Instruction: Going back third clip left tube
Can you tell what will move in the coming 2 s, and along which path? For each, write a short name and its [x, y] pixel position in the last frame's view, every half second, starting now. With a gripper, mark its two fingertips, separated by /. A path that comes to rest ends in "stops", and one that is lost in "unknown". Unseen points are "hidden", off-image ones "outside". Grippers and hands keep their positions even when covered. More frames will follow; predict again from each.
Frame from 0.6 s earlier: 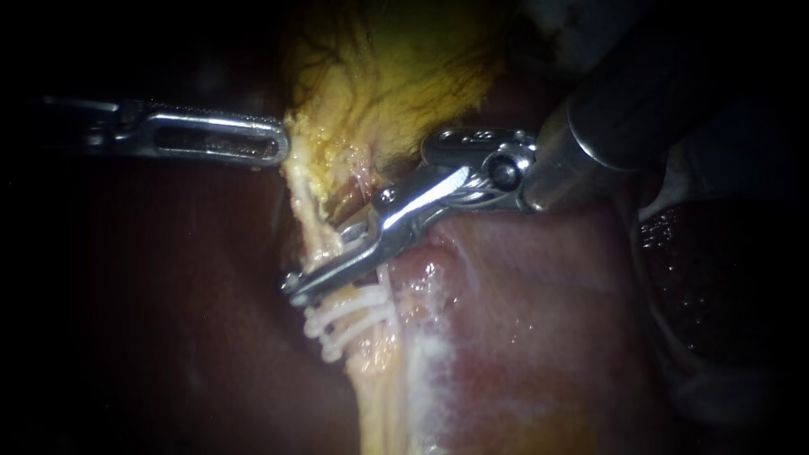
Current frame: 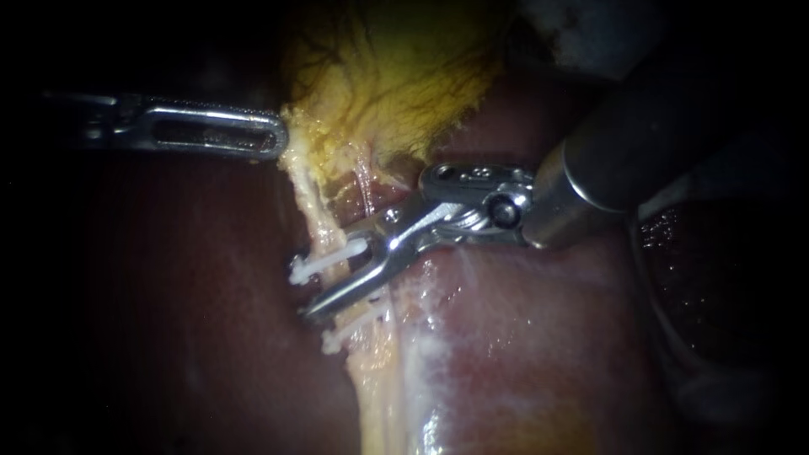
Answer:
yellow gallbladder with tubes: [383, 116] [382, 118] [380, 118] [383, 119] [398, 123]
white surgical clip: [327, 260] [330, 257] [330, 257] [334, 259] [354, 267]
white surgical clip: [343, 300] [343, 301] [343, 301] [346, 303] [361, 312]
white surgical clip: [353, 326] [353, 326] [353, 326] [355, 328] [368, 337]
left gripper: [286, 129]/[287, 140] [284, 130]/[284, 142] [283, 131]/[283, 142] [290, 135]/[290, 146] [327, 147]/[327, 158]
right gripper: [295, 260]/[306, 316] [364, 226]/[358, 303] [448, 221]/[457, 305] [499, 209]/[504, 296] [507, 213]/[509, 300]

